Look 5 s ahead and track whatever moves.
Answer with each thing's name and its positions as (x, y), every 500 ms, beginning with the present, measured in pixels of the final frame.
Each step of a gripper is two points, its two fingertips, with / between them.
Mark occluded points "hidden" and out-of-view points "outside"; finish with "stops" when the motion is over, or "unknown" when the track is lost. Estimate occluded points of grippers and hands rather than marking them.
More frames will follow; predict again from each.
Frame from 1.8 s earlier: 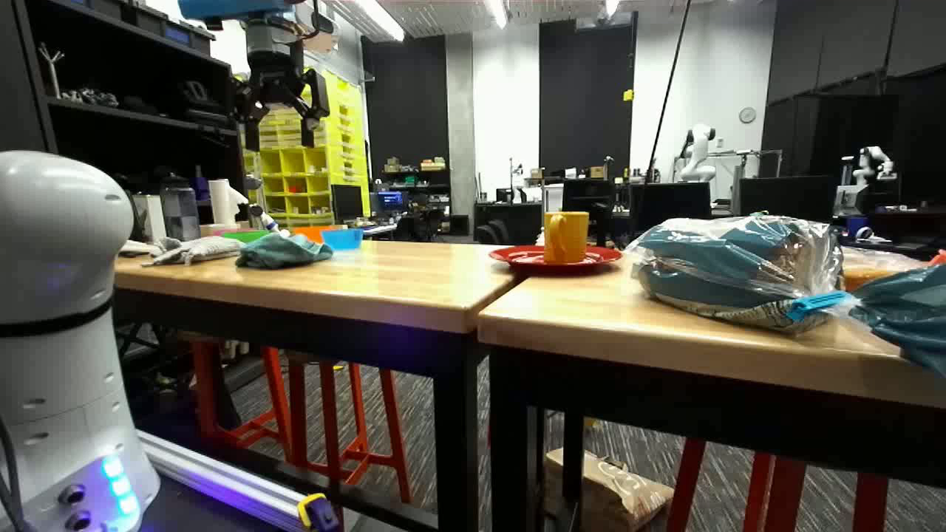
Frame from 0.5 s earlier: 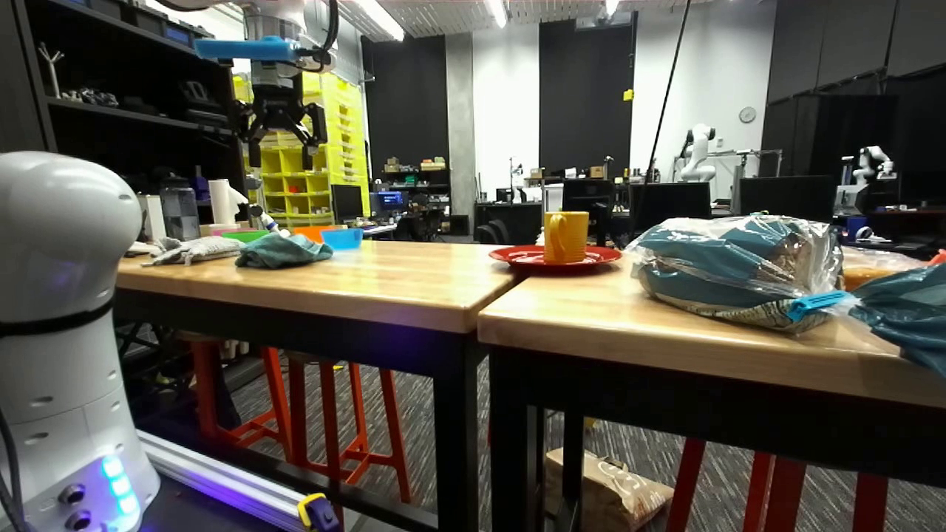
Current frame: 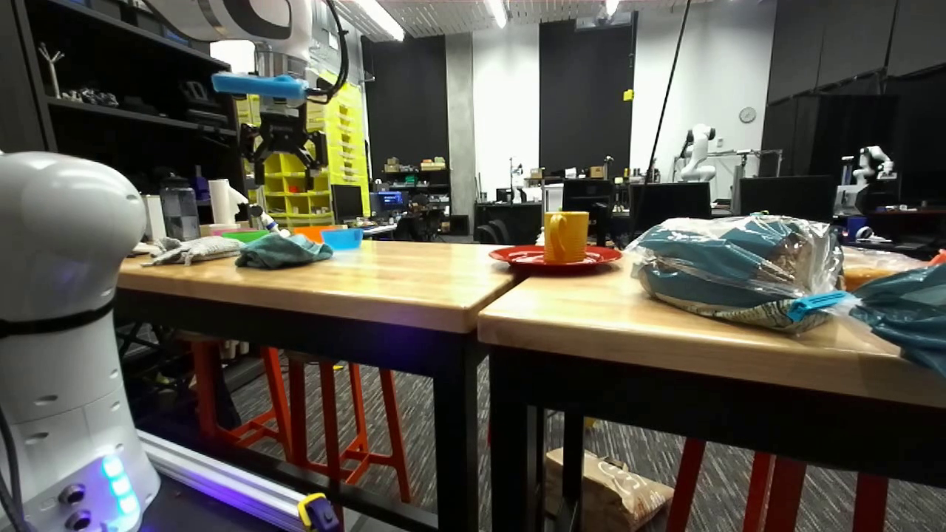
teal towel: (282, 251) (282, 251) (282, 251) (282, 251) (282, 251) (282, 251) (281, 251) (281, 248) (299, 236) (315, 216) (329, 189)
gripper: (309, 193)/(263, 187) (314, 213)/(271, 208) (327, 228)/(287, 223) (334, 236)/(296, 228) (342, 247)/(306, 238) (332, 258)/(303, 249) (316, 249)/(308, 246) (313, 233)/(313, 233) (318, 198)/(317, 198) (321, 156)/(321, 156) (323, 109)/(323, 109)

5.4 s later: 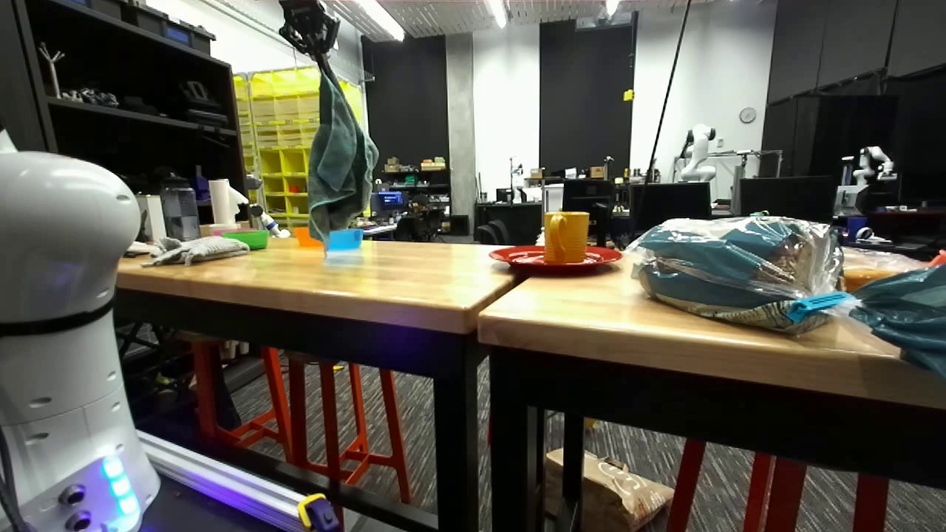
teal towel: (338, 161) (366, 153) (393, 145) (420, 137) (440, 137) (428, 164) (395, 207) (380, 243) stops
gripper: (329, 75)/(328, 76) (374, 59)/(373, 59) (408, 53)/(407, 54) (420, 33)/(420, 33) (431, 18)/(430, 18) (418, 63)/(417, 63) (367, 126)/(366, 127) (318, 161)/(306, 166) (333, 151)/(306, 163) (368, 167)/(341, 181) (381, 189)/(361, 204)

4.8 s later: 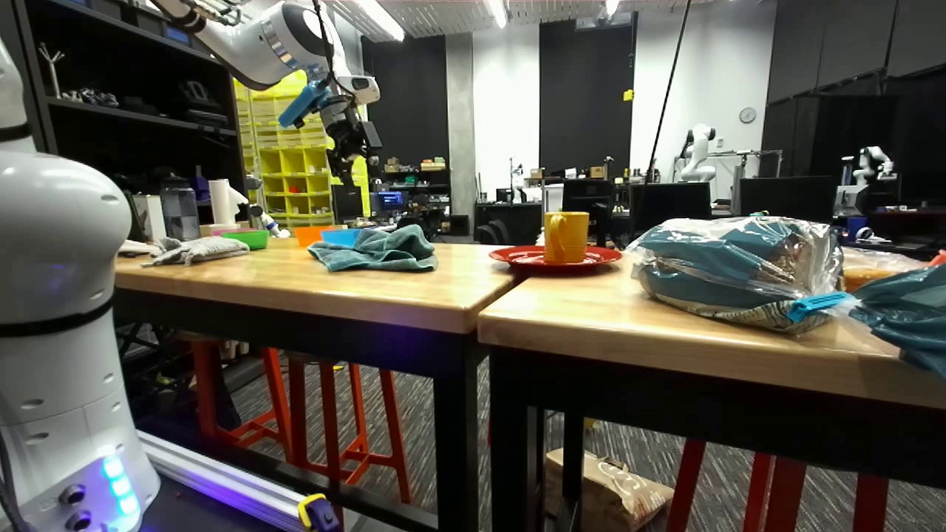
gripper: (376, 181)/(353, 194) (386, 202)/(368, 218) (396, 212)/(381, 228) (404, 212)/(391, 230) (404, 208)/(391, 228) (404, 205)/(391, 223) (404, 206)/(391, 224) (404, 207)/(391, 225) (414, 215)/(402, 234) (416, 234)/(410, 244) (412, 239)/(412, 239)

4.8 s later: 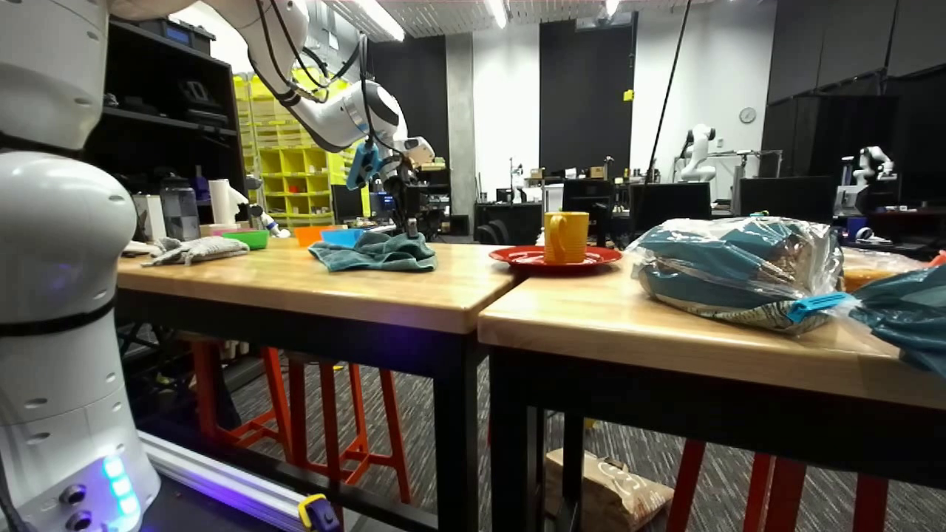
gripper: (414, 239)/(411, 242) (411, 230)/(411, 230) (401, 203)/(400, 203) (390, 192)/(390, 192) (394, 197)/(393, 197) (397, 196)/(393, 199) (405, 187)/(398, 197) (405, 197)/(397, 211) (395, 208)/(385, 225) (393, 232)/(381, 244) (394, 239)/(381, 247)

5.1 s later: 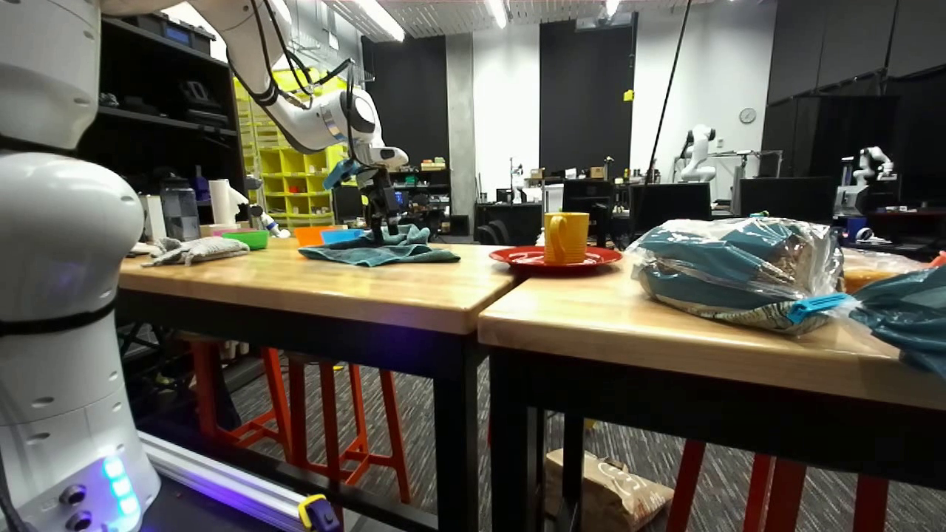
gripper: (394, 236)/(380, 243) (386, 230)/(372, 236) (384, 228)/(369, 234) (387, 223)/(373, 232) (387, 239)/(381, 242) (376, 256)/(375, 256) (372, 266)/(372, 266) (364, 268)/(364, 268) (342, 273)/(342, 274) (328, 272)/(328, 272) (324, 266)/(324, 266)

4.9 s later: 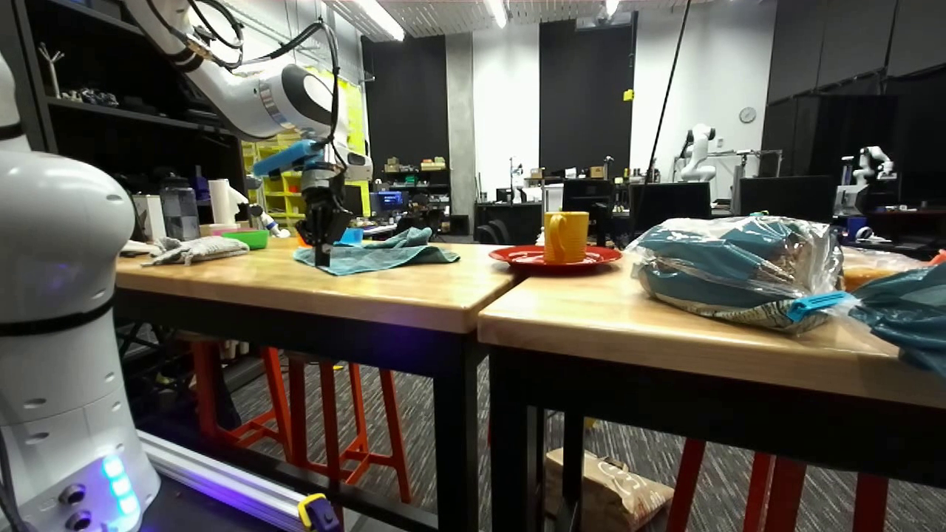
gripper: (323, 269)/(323, 269) (327, 258)/(326, 258) (340, 265)/(340, 265) (348, 272)/(348, 272) (345, 273)/(345, 273) (333, 276)/(333, 276) (316, 280)/(316, 280) (304, 282)/(304, 282) (322, 271)/(321, 271) (348, 248)/(347, 248) (373, 249)/(373, 249)

